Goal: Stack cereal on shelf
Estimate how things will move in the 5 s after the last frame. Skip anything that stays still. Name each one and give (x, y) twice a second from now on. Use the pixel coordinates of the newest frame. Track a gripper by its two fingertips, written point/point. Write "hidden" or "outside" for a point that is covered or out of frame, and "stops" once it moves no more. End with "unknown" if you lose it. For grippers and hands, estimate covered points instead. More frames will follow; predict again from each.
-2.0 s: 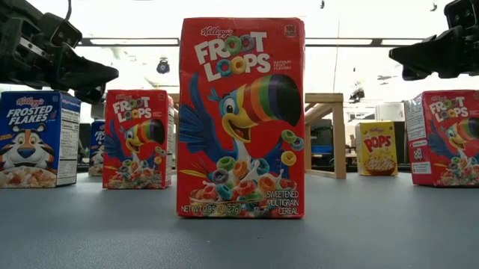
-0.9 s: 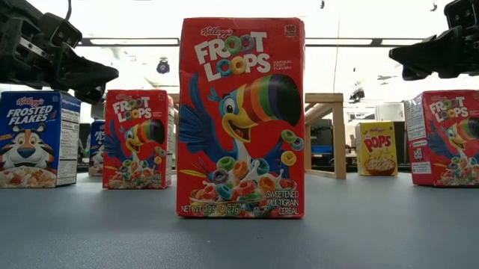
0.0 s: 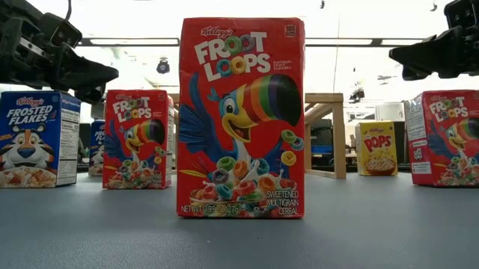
robot's right gripper: (391, 69)/(391, 69) (391, 69)/(391, 69) (391, 69)/(391, 69) (391, 69)/(391, 69) (391, 69)/(391, 69) (391, 67)/(391, 67) (387, 41)/(387, 41) (389, 6)/(389, 6) (396, 2)/(396, 2) outside (389, 7)/(389, 7)

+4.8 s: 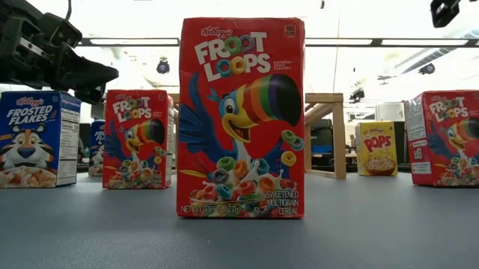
red Froot Loops cereal box: (449, 138) (449, 138) (449, 138) (449, 138) (449, 138) (449, 138) (449, 138) (449, 138) (449, 138) (450, 138) (449, 126)
robot's right gripper: outside (389, 6)/(389, 6) outside (465, 2)/(461, 6) (475, 41)/(450, 56) (470, 65)/(440, 79) (472, 85)/(444, 98) (468, 110)/(446, 119) (467, 99)/(442, 111) (464, 96)/(442, 108) (460, 96)/(446, 102)

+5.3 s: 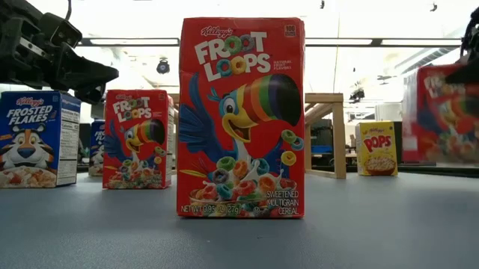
red Froot Loops cereal box: (446, 114) (416, 46) (374, 32) (332, 21) (292, 18) (280, 46) hidden (285, 65) hidden hidden hidden
robot's right gripper: (452, 75)/(439, 82) (426, 9)/(417, 20) (396, 14)/(395, 24) outside outside/(301, 5) (289, 39)/(288, 44) (285, 63)/(284, 66) (296, 69)/(295, 72) (295, 75)/(294, 79) (298, 64)/(296, 69) (307, 53)/(309, 57)

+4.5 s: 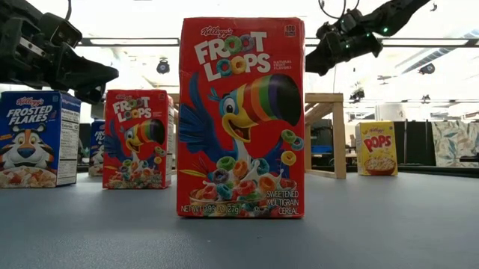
robot's right gripper: (298, 63)/(297, 68) (308, 52)/(309, 56) (315, 58)/(318, 62) (311, 82)/(315, 86) (301, 95)/(304, 99) (299, 89)/(302, 94) (296, 89)/(304, 96) (295, 89)/(303, 95) (286, 100)/(293, 106) (288, 97)/(295, 103) (289, 98)/(295, 103)

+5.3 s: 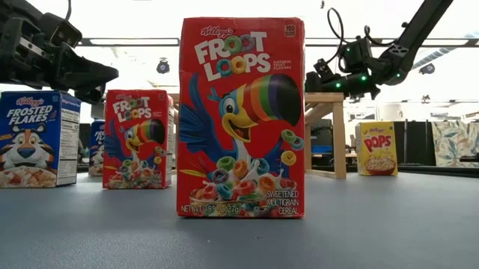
robot's right gripper: (290, 98)/(294, 102) (295, 96)/(296, 98) (300, 91)/(298, 95) (299, 99)/(297, 102) (297, 98)/(295, 102) (296, 98)/(295, 103) (307, 95)/(306, 101) (322, 73)/(321, 81) (332, 36)/(325, 48) outside/(343, 20) (373, 25)/(348, 48)

